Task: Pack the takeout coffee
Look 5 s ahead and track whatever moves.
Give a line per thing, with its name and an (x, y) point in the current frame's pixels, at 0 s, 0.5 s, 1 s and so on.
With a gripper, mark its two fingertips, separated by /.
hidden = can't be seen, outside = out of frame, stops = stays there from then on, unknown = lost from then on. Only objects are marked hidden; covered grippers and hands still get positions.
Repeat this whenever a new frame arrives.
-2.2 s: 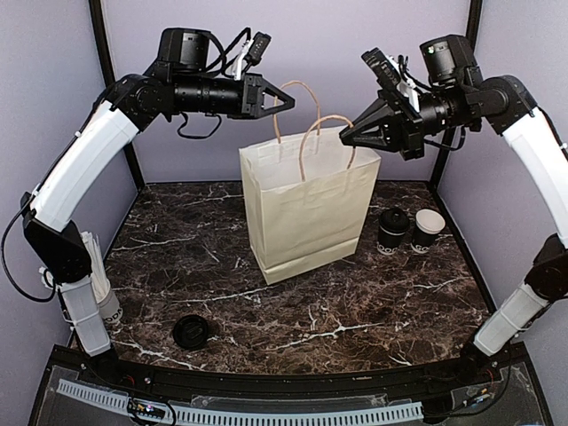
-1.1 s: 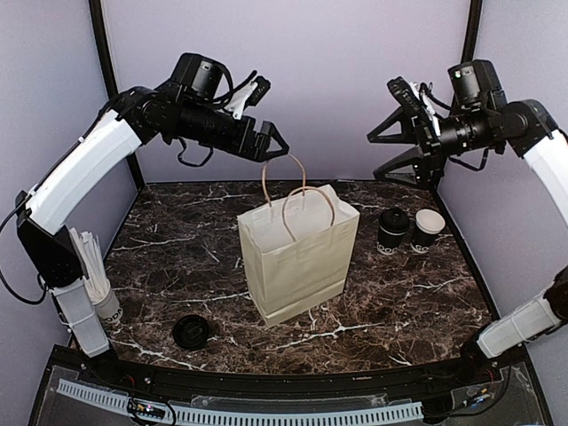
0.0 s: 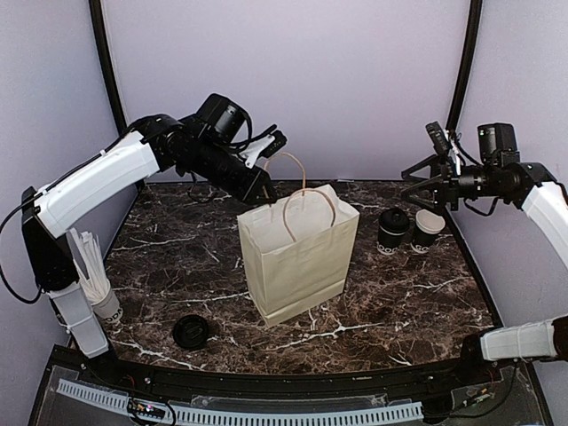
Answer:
cream paper bag with handles: (297, 250) (291, 236) (289, 243) (292, 242) (287, 232) (279, 227) stops
black lidded coffee cup: (391, 231) (391, 231) (391, 231) (391, 231) (391, 231) (391, 231) (391, 231) (391, 231) (391, 231) (391, 231) (373, 261)
robot's left gripper: (271, 198)/(277, 201) (278, 192)/(279, 193) (283, 215)/(284, 217) (296, 224)/(296, 226) (270, 190)/(274, 197) (245, 151)/(271, 184) (176, 171)/(210, 180) (177, 178)/(208, 182) stops
robot's right gripper: (402, 195)/(403, 176) (401, 194)/(403, 178) (399, 195)/(401, 181) (397, 198)/(399, 184) (395, 179)/(413, 165) (397, 198)/(416, 188) (392, 216)/(413, 206) (385, 216)/(404, 204) (384, 219)/(402, 208) (385, 224)/(402, 214) (372, 242)/(383, 226)

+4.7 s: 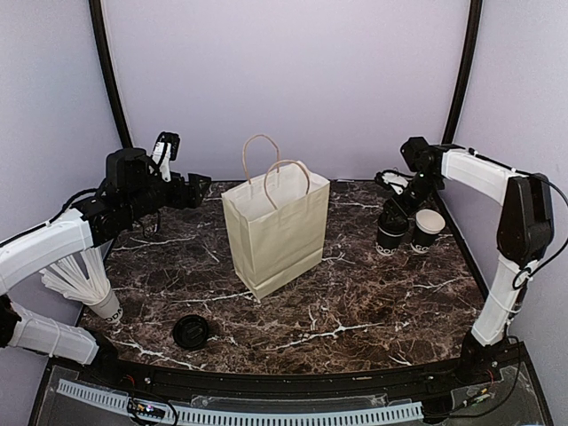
black lidded coffee cup: (390, 232) (361, 282) (365, 299) (369, 300) (369, 300) (369, 300) (368, 299) (368, 289) stops
robot's right gripper: (385, 225)/(401, 214) (363, 280)/(365, 257) (368, 305)/(362, 277) (371, 307)/(362, 272) (379, 301)/(383, 270) (373, 304)/(378, 277) (372, 304)/(375, 277) (380, 290)/(382, 257) (374, 287)/(378, 256) (369, 285)/(376, 259) (368, 287)/(376, 259)

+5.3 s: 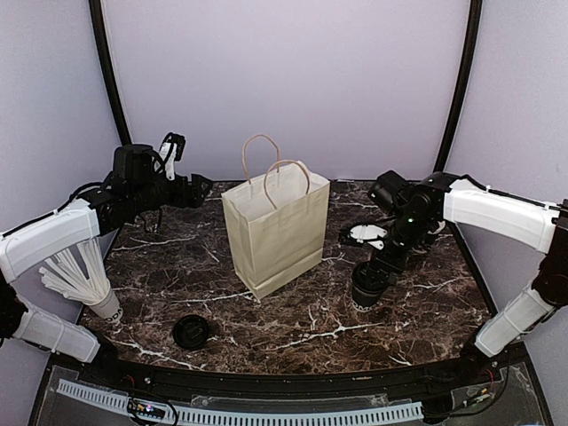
cream paper bag with handles: (276, 226) (276, 226) (276, 226) (276, 226) (276, 226) (279, 229) (295, 239) (319, 267) (329, 276) (330, 287) (338, 306)
black lidded coffee cup: (368, 286) (368, 285) (373, 264) (380, 208) (366, 160) (347, 143) (332, 180) (341, 230) (356, 253) (363, 275) (369, 278)
brown cardboard cup carrier: hidden hidden hidden hidden hidden hidden (291, 257) (312, 287) (322, 294) (320, 300) (328, 302)
robot's left gripper: (182, 180)/(211, 184) (182, 180)/(211, 184) (186, 173)/(212, 180) (215, 145)/(233, 152) (239, 171)/(255, 175) (266, 185)/(273, 189) (285, 197)/(287, 198) (312, 220)/(313, 221) (327, 233)/(329, 236) (326, 217)/(342, 243) (279, 185)/(303, 205)
robot's right gripper: (368, 287)/(376, 260) (368, 286)/(374, 263) (370, 271)/(376, 247) (389, 192)/(395, 165) (376, 143)/(389, 116) (356, 147)/(365, 118) (347, 192)/(346, 155) (365, 243)/(356, 201) (377, 270)/(364, 230) (384, 286)/(369, 248) (388, 296)/(370, 260)

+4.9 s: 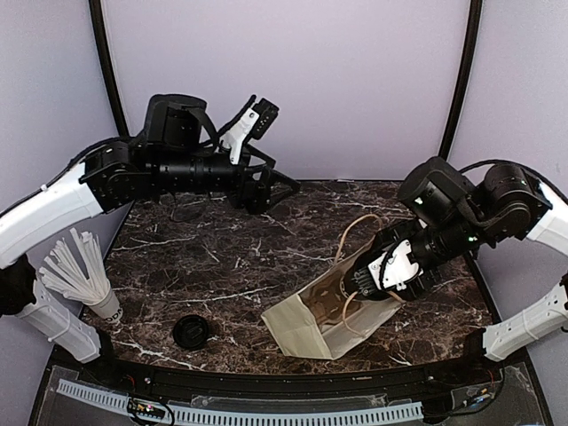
cream paper bag with handles: (337, 304) (342, 315) (331, 310) (324, 295) (323, 290) (322, 284) (322, 283) (321, 282) (321, 278) (317, 285) (315, 298)
black lidded coffee cup: (369, 276) (367, 288) (352, 281) (342, 274) (339, 273) (335, 271) (337, 267) (336, 265) (337, 258) (337, 267) (336, 270)
brown cardboard cup carrier: (328, 300) (331, 310) (322, 308) (316, 303) (313, 299) (311, 296) (311, 295) (311, 296) (312, 294) hidden hidden
robot's left gripper: (276, 167)/(300, 190) (302, 245)/(321, 261) (309, 258)/(327, 272) (299, 250)/(317, 263) (226, 165)/(244, 179) (283, 247)/(290, 279) (303, 255)/(306, 283) (279, 222)/(287, 258) (313, 267)/(314, 274) (331, 324)/(331, 332) (347, 331)/(348, 341)
robot's right gripper: (387, 292)/(370, 255) (389, 304)/(372, 269) (374, 303)/(356, 272) (366, 286)/(351, 246) (362, 291)/(349, 251) (358, 291)/(346, 251) (359, 283)/(349, 243) (359, 283)/(349, 243) (357, 277)/(349, 236) (352, 284)/(348, 243) (343, 285)/(335, 245)

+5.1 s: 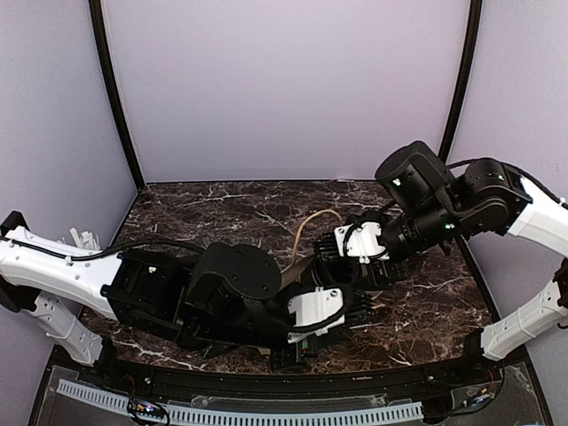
cream paper bag with handles: (315, 300) (314, 304) (316, 307) (318, 311) (319, 313) (317, 314) (314, 313) stops
black lidded coffee cup: (335, 271) (332, 284) (327, 296) (327, 296) (327, 300) (320, 301) (313, 298) (311, 293) stops
robot's left gripper: (347, 330)/(348, 340) (345, 325)/(347, 345) (255, 223)/(268, 272) (236, 226)/(257, 239) (283, 250)/(298, 257) (292, 259)/(304, 266) (262, 242)/(277, 248) (215, 256)/(224, 268) (231, 301)/(234, 318) (255, 281)/(257, 299) (236, 294)/(237, 318)
robot's right gripper: (344, 288)/(336, 248) (346, 296)/(335, 259) (345, 310)/(331, 275) (344, 313)/(328, 280) (348, 312)/(330, 282) (338, 314)/(320, 285) (327, 312)/(309, 281) stops

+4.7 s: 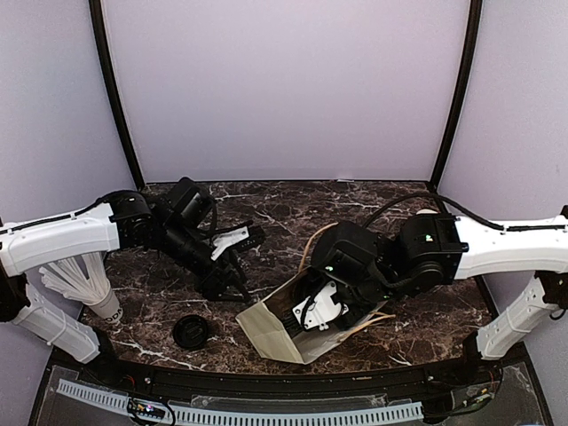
black lidded coffee cup: (311, 291) (311, 291) (319, 293) (329, 299) (327, 296) (326, 291) (325, 289) (323, 288) (323, 288) (328, 289) (333, 291)
brown cardboard cup carrier: (296, 309) (297, 308) (301, 308) (307, 310) (305, 309) (304, 307) (304, 306) (304, 305) stops
robot's left gripper: (246, 281)/(249, 300) (245, 291)/(245, 315) (261, 265)/(262, 293) (253, 228)/(254, 251) (290, 247)/(299, 255) (304, 258)/(313, 264) (271, 169)/(285, 185) (298, 245)/(309, 272) (305, 261)/(319, 282) (309, 280)/(310, 282) (319, 291)/(319, 292)
robot's right gripper: (328, 311)/(311, 279) (327, 311)/(311, 279) (336, 312)/(319, 281) (348, 317)/(330, 288) (338, 312)/(321, 282) (340, 310)/(323, 279) (340, 308)/(324, 277) (338, 306)/(323, 275) (338, 306)/(323, 274) (339, 305)/(325, 273) (351, 304)/(337, 274)

